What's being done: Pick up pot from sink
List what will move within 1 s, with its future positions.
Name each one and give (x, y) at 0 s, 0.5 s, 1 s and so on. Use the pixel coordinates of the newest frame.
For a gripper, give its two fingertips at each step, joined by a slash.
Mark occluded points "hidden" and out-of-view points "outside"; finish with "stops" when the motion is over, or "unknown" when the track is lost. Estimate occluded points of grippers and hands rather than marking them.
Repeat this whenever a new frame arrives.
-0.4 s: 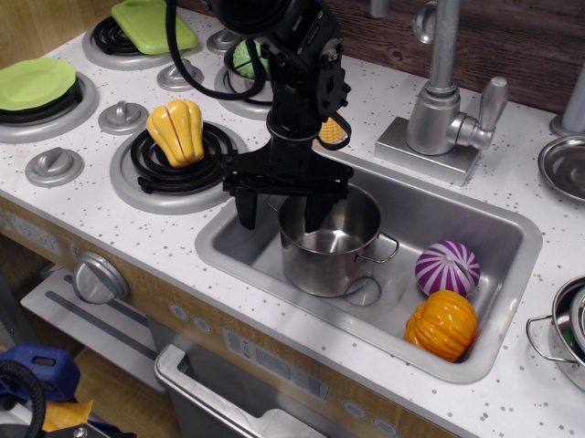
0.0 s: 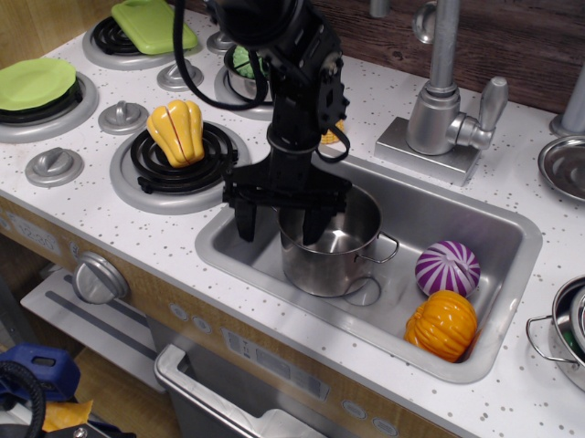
black robot gripper: (247, 241)/(310, 244) (249, 245)/(307, 247) (259, 250)/(294, 251)

